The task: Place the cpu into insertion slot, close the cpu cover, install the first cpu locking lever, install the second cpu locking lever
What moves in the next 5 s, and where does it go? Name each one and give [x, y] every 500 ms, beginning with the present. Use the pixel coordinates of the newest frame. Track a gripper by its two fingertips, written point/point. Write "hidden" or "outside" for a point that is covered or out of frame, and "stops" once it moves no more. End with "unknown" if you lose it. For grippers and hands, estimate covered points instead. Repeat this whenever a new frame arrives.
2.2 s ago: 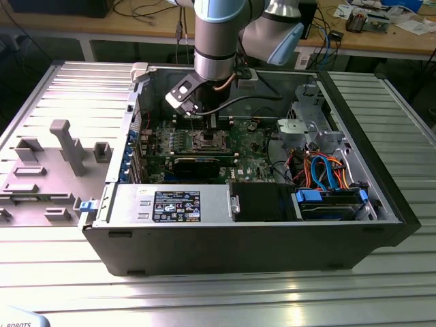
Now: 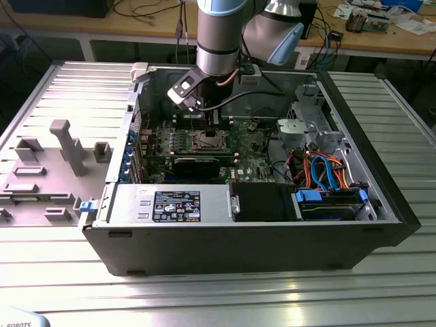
gripper: [210, 136]/[210, 136] [210, 136]/[210, 135] [210, 136]/[210, 135] [210, 136]/[210, 135] [210, 133]/[210, 133] [211, 128]/[211, 128] [211, 124]/[211, 124] stops

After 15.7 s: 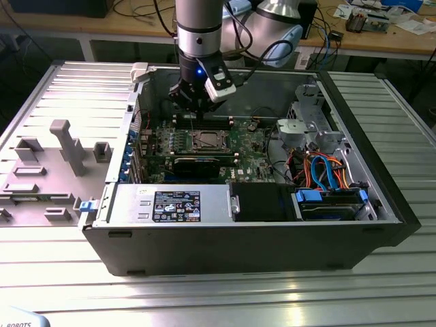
gripper: [201, 124]/[201, 124] [195, 124]/[195, 124] [188, 123]/[188, 123] [185, 123]/[185, 123] [185, 123]/[185, 123] [185, 123]/[185, 123] [185, 123]/[184, 123] [182, 120]/[182, 120] [183, 118]/[182, 118] [184, 116]/[184, 117] [186, 115]/[186, 115]

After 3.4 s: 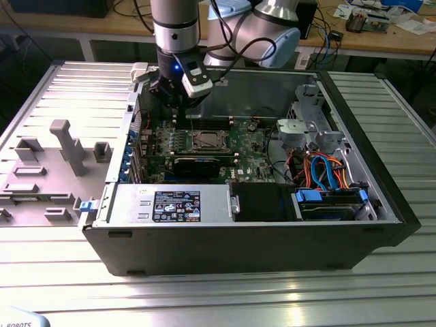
metal CPU locking lever: [191, 123] [193, 122] [195, 122] [197, 122] [198, 122] [200, 122] [202, 123] stops
gripper: [182, 121]/[182, 121] [182, 118]/[182, 118] [184, 117]/[183, 117] [186, 115]/[185, 115] [189, 115]/[189, 115] [193, 115]/[192, 115] [193, 115]/[192, 115] [193, 115]/[192, 116] [194, 115]/[193, 115] [197, 117]/[197, 117] [197, 118]/[197, 118]

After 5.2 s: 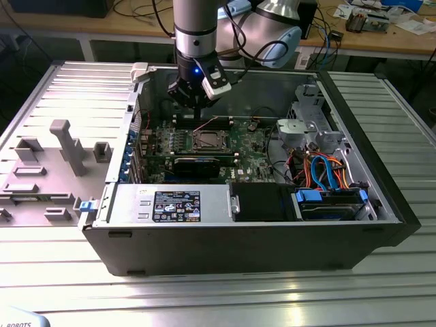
gripper: [197, 118]/[197, 118] [197, 119]/[197, 119] [197, 119]/[197, 119] [198, 120]/[198, 120] [201, 120]/[200, 120] [202, 120]/[202, 120] [203, 122]/[203, 122] [205, 121]/[205, 121] [207, 121]/[207, 121] [209, 121]/[209, 121] [211, 121]/[211, 121]

